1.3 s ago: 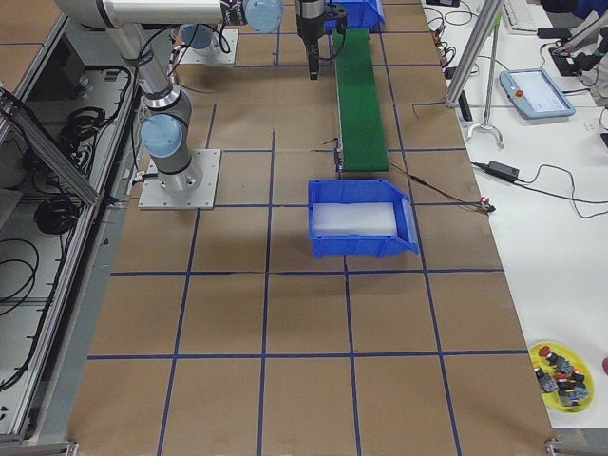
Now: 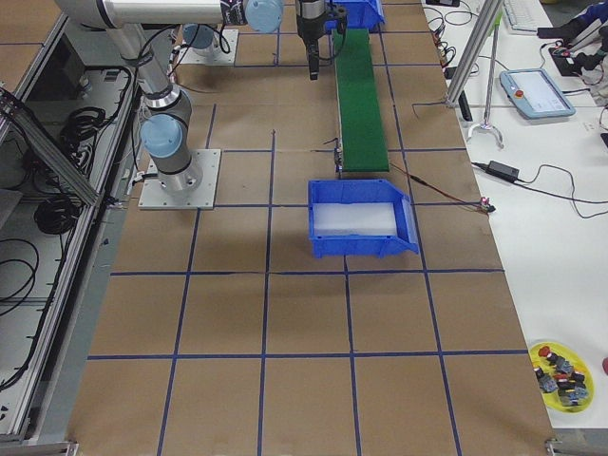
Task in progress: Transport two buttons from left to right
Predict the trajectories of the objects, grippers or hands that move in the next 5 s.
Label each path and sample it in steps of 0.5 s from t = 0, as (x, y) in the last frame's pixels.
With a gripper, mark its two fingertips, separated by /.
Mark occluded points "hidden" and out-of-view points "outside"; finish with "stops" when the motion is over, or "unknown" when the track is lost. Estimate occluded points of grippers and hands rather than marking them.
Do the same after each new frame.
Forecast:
robot's left gripper: outside outside outside outside (331, 1)/(331, 10) (330, 8)/(330, 17) (331, 12)/(331, 17) outside/(335, 2) outside outside (356, 15)/(357, 20)

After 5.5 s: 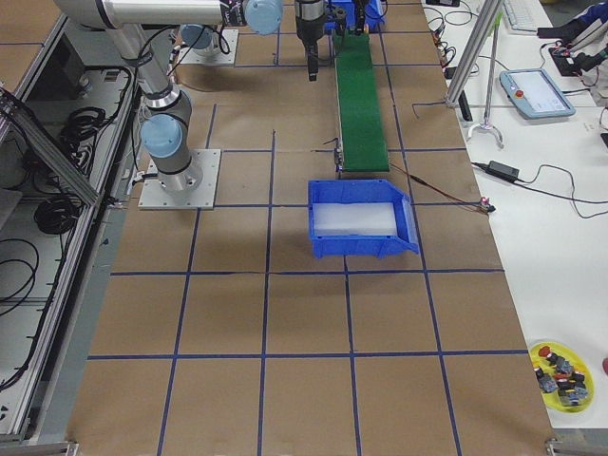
yellow-capped push button: (357, 30) (354, 41) (353, 47) (353, 51) (354, 54) (354, 59) (354, 63) (355, 67) (356, 70) (356, 74) (357, 78)
robot's left gripper: (355, 37)/(356, 43) (352, 41)/(353, 47) (355, 24)/(358, 35) outside/(349, 9) outside outside outside outside outside/(350, 9) (349, 9)/(349, 17) (351, 8)/(351, 13)
robot's right gripper: (311, 62)/(313, 80) (311, 62)/(313, 80) (311, 62)/(313, 80) (311, 61)/(313, 80) (311, 61)/(313, 80) (311, 62)/(313, 80) (311, 62)/(313, 81) (311, 62)/(313, 81) (313, 61)/(314, 80) (318, 63)/(320, 82) (325, 68)/(327, 87)

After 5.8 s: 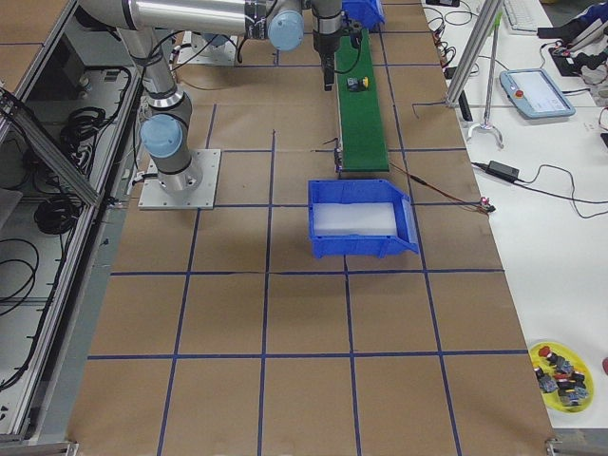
yellow-capped push button: (357, 84) (358, 88) (358, 92) (359, 96) (359, 100) (360, 105) (360, 110) (361, 114) (362, 119) (364, 122) (367, 123)
robot's left gripper: outside outside (353, 6)/(354, 11) (352, 22)/(352, 27) (350, 30)/(351, 35) (351, 33)/(352, 39) (351, 27)/(354, 38) (346, 9)/(349, 20) outside outside outside
robot's right gripper: (326, 71)/(328, 90) (326, 73)/(328, 91) (332, 75)/(334, 94) (340, 70)/(343, 89) (341, 73)/(344, 92) (359, 86)/(362, 104) (377, 94)/(379, 113) (372, 102)/(375, 121) (365, 107)/(367, 126) (362, 115)/(363, 133) (360, 125)/(361, 135)

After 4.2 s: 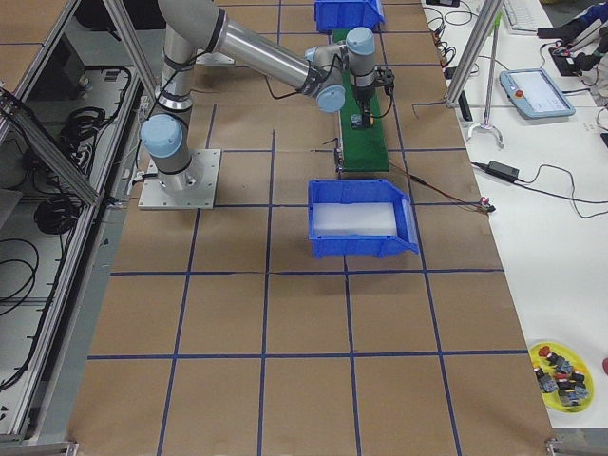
yellow-capped push button: (362, 121) (365, 122) (368, 123) (369, 128) (360, 158) (350, 188) (343, 212) (343, 216) (342, 220) stops
red-capped push button: hidden hidden hidden hidden hidden hidden (355, 65) (356, 69) (356, 73) (357, 76) (357, 79)
robot's right gripper: (365, 109)/(367, 127) (360, 118)/(362, 136) (362, 125)/(363, 133) (368, 129)/(368, 137) (361, 165)/(363, 175) (344, 202)/(347, 213) (338, 211)/(341, 222) (338, 217)/(341, 228) (337, 214)/(340, 228) (338, 206)/(344, 230) (355, 196)/(360, 222)

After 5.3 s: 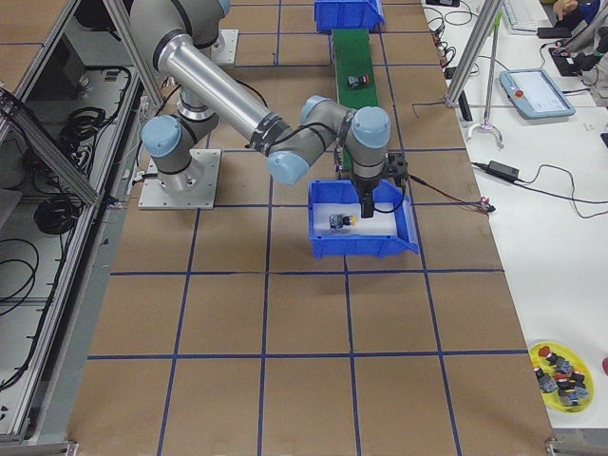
red-capped push button: (357, 81) (358, 85) (358, 89) (359, 92) (360, 95) (360, 100) (361, 105) (361, 110) (362, 115) (363, 121) (365, 129)
robot's right gripper: (372, 177)/(377, 203) (390, 126)/(399, 149) (382, 83)/(389, 102) (368, 69)/(370, 87) (363, 74)/(364, 92) (365, 84)/(367, 103) (366, 94)/(367, 112) (364, 98)/(364, 117) (361, 105)/(362, 123) (359, 114)/(360, 127) (361, 117)/(362, 125)

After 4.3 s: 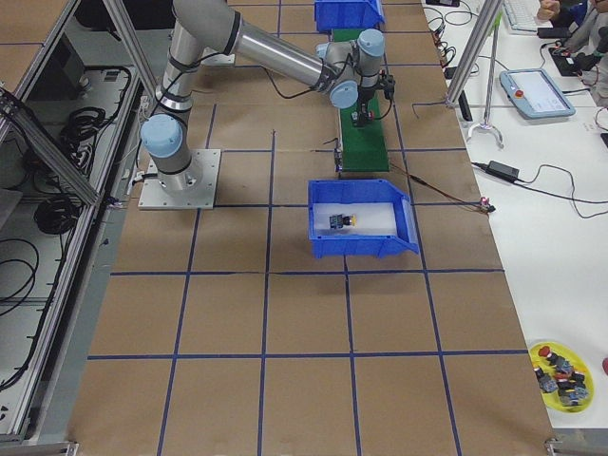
red-capped push button: (363, 118) (364, 126) (366, 134) (367, 145) (371, 172) (374, 198) (375, 214) (373, 220) stops
robot's right gripper: (360, 110)/(361, 127) (360, 118)/(360, 126) (364, 116)/(365, 125) (362, 146)/(364, 156) (365, 188)/(368, 199) (372, 208)/(375, 219) (370, 216)/(373, 226) (369, 217)/(372, 229) (372, 207)/(377, 228) (383, 199)/(390, 224) (377, 158)/(385, 184)

